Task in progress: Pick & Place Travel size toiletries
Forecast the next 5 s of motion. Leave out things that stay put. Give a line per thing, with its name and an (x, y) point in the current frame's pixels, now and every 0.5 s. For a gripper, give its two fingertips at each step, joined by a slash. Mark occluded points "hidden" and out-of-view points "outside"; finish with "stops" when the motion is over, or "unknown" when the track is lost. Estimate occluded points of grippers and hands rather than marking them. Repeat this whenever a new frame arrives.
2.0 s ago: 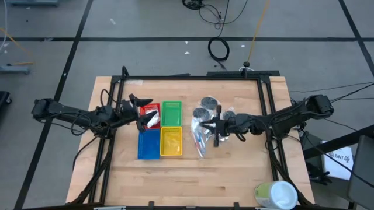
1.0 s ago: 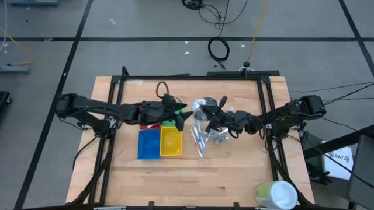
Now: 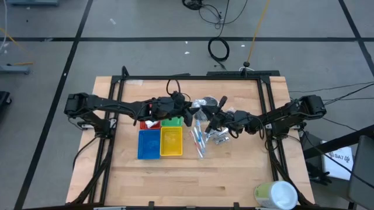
white item in clear wrapper: (199, 107) (190, 97) (172, 94) (153, 103) (154, 113) (154, 118) stops
robot's left gripper: (196, 104)/(199, 108) (195, 103)/(195, 103) (170, 91)/(170, 91) (148, 105)/(148, 105) (147, 116)/(147, 116) (147, 117)/(148, 118) (148, 115)/(152, 120) (155, 113)/(159, 124) (146, 110)/(145, 124) (142, 109)/(142, 122) (142, 109)/(143, 122)
robot's right gripper: (199, 107)/(199, 107) (198, 108)/(199, 107) (196, 113)/(201, 103) (199, 119)/(202, 107) (199, 118)/(202, 106) (199, 118)/(202, 107) (199, 118)/(202, 106) (199, 117)/(203, 106) (212, 114)/(217, 106) (226, 136)/(228, 127) (228, 125)/(232, 118)

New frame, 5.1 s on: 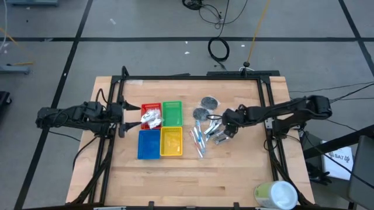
black round pad in clear wrapper: (229, 116) (228, 116) (227, 115) (213, 112) (197, 126) (195, 138) (195, 138) (195, 138) (196, 137) (191, 131) (180, 114)
robot's left gripper: (142, 109)/(143, 122) (142, 109)/(143, 122) (142, 108)/(143, 121) (144, 102)/(147, 114) (164, 107)/(167, 119) (180, 119)/(181, 131) (193, 130)/(190, 142) (195, 132)/(193, 142) (194, 134)/(194, 135) (189, 130)/(189, 130) (175, 112)/(175, 112)
robot's right gripper: (228, 125)/(232, 118) (229, 123)/(231, 120) (229, 120)/(229, 120) (214, 114)/(214, 114) (202, 133)/(202, 133) (203, 139)/(203, 139) (203, 139)/(203, 139) (203, 139)/(203, 139) (203, 139)/(203, 139) (205, 143)/(201, 136) (201, 130)/(199, 120)

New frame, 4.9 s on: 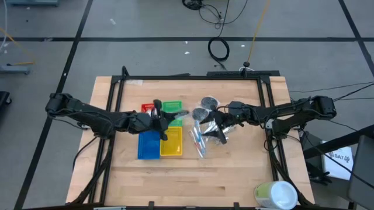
black round pad in clear wrapper: (181, 114) (175, 116) (171, 118) stops
robot's left gripper: (178, 115)/(178, 115) (169, 109)/(169, 110) (169, 109)/(170, 112) (169, 103)/(172, 113) (161, 90)/(167, 99) (167, 105)/(170, 113) (161, 102)/(163, 110) (157, 102)/(160, 109) stops
robot's right gripper: (202, 134)/(199, 124) (200, 128)/(199, 118) (201, 129)/(200, 119) (201, 129)/(200, 119) (202, 127)/(202, 117) (205, 115)/(208, 107) (206, 107)/(210, 101) (209, 104)/(212, 100) (209, 104)/(209, 104) (207, 99)/(208, 97) (206, 105)/(211, 97)

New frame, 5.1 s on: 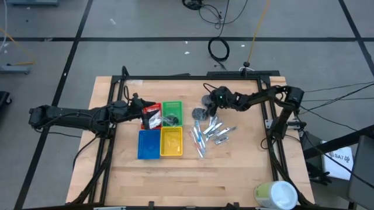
black round pad in clear wrapper: (209, 101) (209, 101) (206, 98) (198, 109) (197, 116) (198, 116) (195, 112) (192, 108) (182, 105) (170, 112) (172, 115)
robot's left gripper: (157, 103)/(160, 110) (157, 103)/(160, 110) (157, 103)/(160, 110) (165, 105)/(168, 110) (184, 115)/(185, 119) (192, 117)/(194, 121) (193, 115)/(194, 117) (193, 112)/(193, 113) (178, 107)/(179, 107) (166, 112)/(166, 113) (168, 114)/(168, 116)
robot's right gripper: (207, 105)/(212, 98) (208, 104)/(209, 102) (205, 99)/(205, 99) (196, 111)/(196, 111) (195, 118)/(195, 118) (195, 119)/(195, 119) (195, 119)/(195, 119) (195, 120)/(196, 117) (207, 119)/(209, 109) (216, 111)/(219, 101) (216, 111)/(218, 102)

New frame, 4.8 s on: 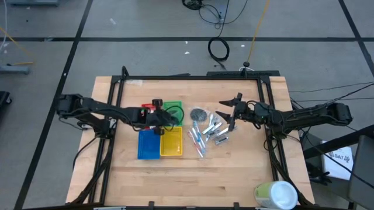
robot's left gripper: (167, 114)/(167, 114) (168, 113)/(169, 116) (167, 105)/(169, 115) (164, 100)/(168, 113) (152, 100)/(155, 110) (151, 101)/(153, 111) (151, 102)/(153, 112) (151, 102)/(153, 112) (151, 102)/(153, 112) (158, 104)/(161, 110) (174, 109)/(175, 113)
robot's right gripper: (216, 111)/(218, 102) (216, 111)/(218, 103) (216, 111)/(219, 102) (212, 110)/(216, 102) (199, 118)/(202, 110) (198, 119)/(202, 112) (200, 118)/(201, 115) (199, 115)/(199, 115) (196, 111)/(196, 111) (194, 114)/(194, 114) (193, 116)/(193, 116)

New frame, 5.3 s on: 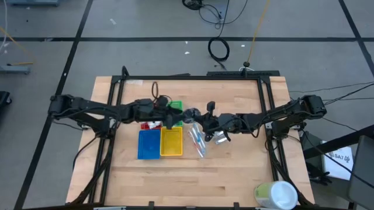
black round pad in clear wrapper: (192, 116) (192, 116) (192, 116) (183, 107) (167, 111) (172, 113) stops
robot's left gripper: (184, 112)/(186, 116) (186, 115)/(189, 120) (187, 118)/(187, 118) (178, 109)/(179, 109) (164, 108)/(164, 108) (166, 113)/(166, 113) (167, 114)/(167, 116) (169, 111)/(169, 114) (164, 108)/(167, 117) (160, 109)/(162, 122) (145, 107)/(147, 120)
robot's right gripper: (193, 118)/(193, 118) (193, 119)/(193, 119) (193, 119)/(193, 119) (196, 120)/(197, 114) (204, 114)/(207, 105) (207, 110)/(210, 101) (207, 110)/(210, 101) (207, 110)/(210, 102) (207, 111)/(210, 102) (207, 111)/(210, 103) (215, 123)/(216, 115)

